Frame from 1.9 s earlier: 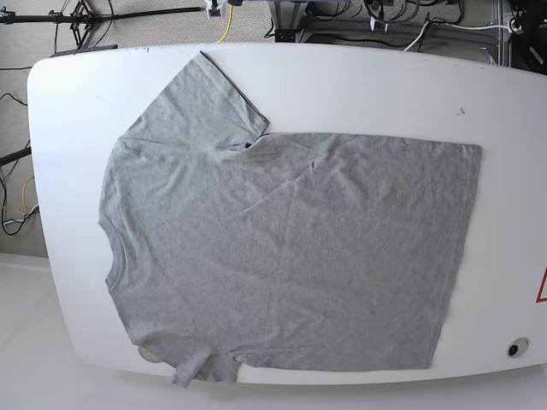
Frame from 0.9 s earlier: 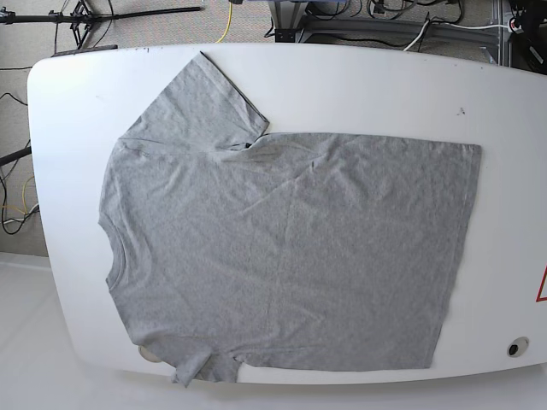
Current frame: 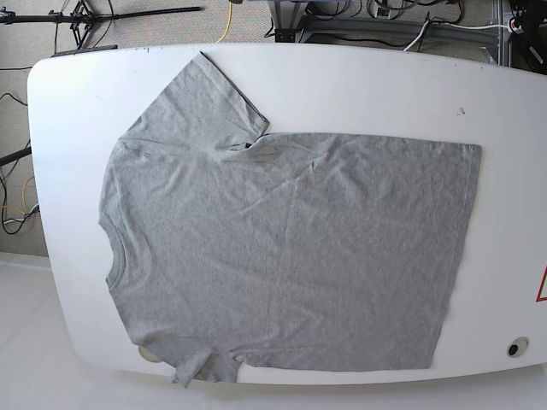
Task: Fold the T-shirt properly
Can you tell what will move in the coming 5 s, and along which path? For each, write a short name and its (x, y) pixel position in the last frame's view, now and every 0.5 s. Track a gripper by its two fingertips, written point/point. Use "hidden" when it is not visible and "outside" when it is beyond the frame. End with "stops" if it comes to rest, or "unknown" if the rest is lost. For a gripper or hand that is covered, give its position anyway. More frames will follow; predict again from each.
robot's left gripper: outside outside outside outside outside outside outside (401, 9)/(401, 9) (413, 25)/(412, 24) (432, 55)/(431, 55) (424, 79)/(424, 79)
robot's right gripper: outside outside outside outside outside outside outside outside (166, 9)/(166, 9) (170, 38)/(170, 38) (170, 67)/(169, 68)

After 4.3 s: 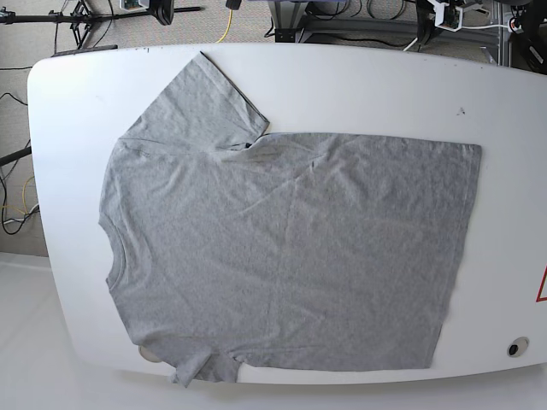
robot's left gripper: (424, 43)/(424, 43) (432, 67)/(432, 66) (424, 91)/(423, 90) (439, 98)/(433, 96) (447, 122)/(437, 120) (454, 122)/(442, 120) (456, 125)/(442, 122) (462, 129)/(443, 125) (460, 132)/(439, 127) (463, 138)/(442, 134) (462, 133)/(442, 129)
robot's right gripper: (168, 21)/(168, 21) (171, 50)/(171, 50) (171, 78)/(170, 78) (176, 88)/(168, 89) (184, 99)/(176, 100) (196, 102)/(187, 102) (198, 104)/(190, 104) (189, 111)/(178, 111) (190, 107)/(181, 106) stops

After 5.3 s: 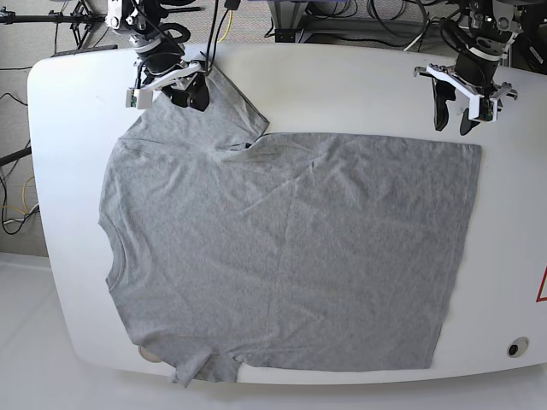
robot's right gripper: (202, 110)/(188, 107) (211, 110)/(200, 107) (197, 112)/(186, 108) (194, 110)/(184, 105) (192, 109)/(182, 104) (197, 107)/(188, 102) (186, 108)/(177, 103) (178, 108)/(169, 101) (178, 110)/(169, 103) (170, 113)/(162, 105) (179, 110)/(169, 103)

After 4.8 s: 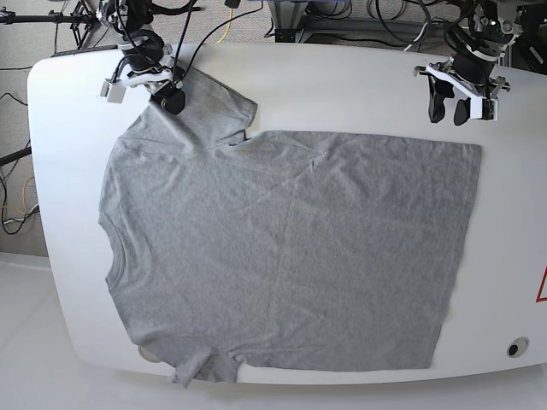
robot's right gripper: (178, 113)/(168, 106) (178, 108)/(167, 100) (173, 105)/(165, 98) (181, 105)/(176, 101) (188, 108)/(177, 101) (180, 109)/(168, 101) (181, 109)/(169, 101) (181, 111)/(170, 103) (179, 109)/(167, 102) (161, 109)/(150, 100) (164, 109)/(153, 101)

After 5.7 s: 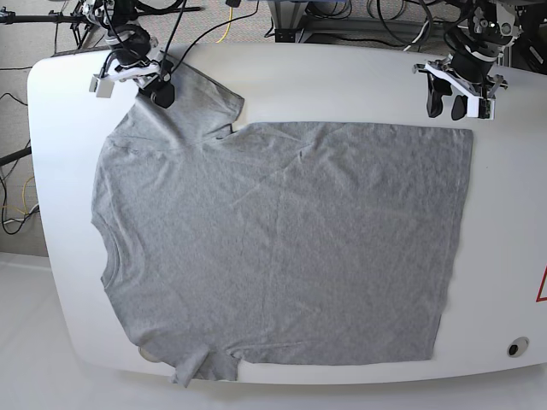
robot's left gripper: (455, 120)/(435, 118) (455, 120)/(435, 118) (455, 119)/(435, 117) (455, 119)/(435, 116) (456, 127)/(436, 124) (464, 125)/(445, 124) (473, 134)/(455, 135) (467, 133)/(450, 133) (487, 116)/(471, 121) (488, 116)/(472, 121) (493, 110)/(477, 116)
robot's right gripper: (167, 105)/(156, 97) (170, 110)/(159, 101) (172, 111)/(162, 103) (172, 111)/(161, 102) (169, 108)/(163, 103) (165, 106)/(165, 106) (160, 108)/(155, 104) (168, 106)/(163, 102) (166, 102)/(160, 97) stops

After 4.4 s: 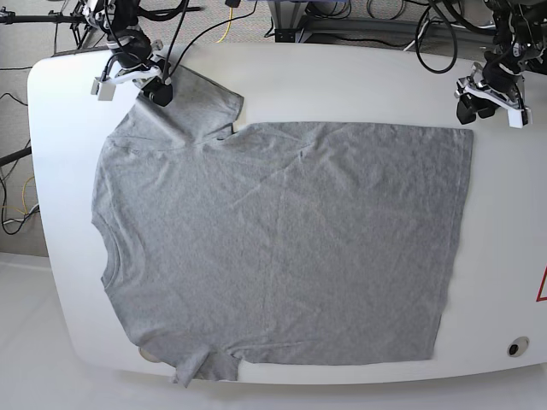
robot's left gripper: (487, 119)/(470, 124) (494, 109)/(478, 115) (489, 118)/(471, 122) (487, 115)/(469, 120) (489, 118)/(471, 122) (489, 122)/(471, 127) (488, 125)/(470, 130) (488, 126)/(469, 130) stops
robot's right gripper: (166, 104)/(160, 100) (173, 109)/(159, 100) (168, 105)/(155, 96) (164, 100)/(153, 94) (164, 104)/(149, 97) (174, 103)/(160, 96) (163, 101)/(149, 95) stops

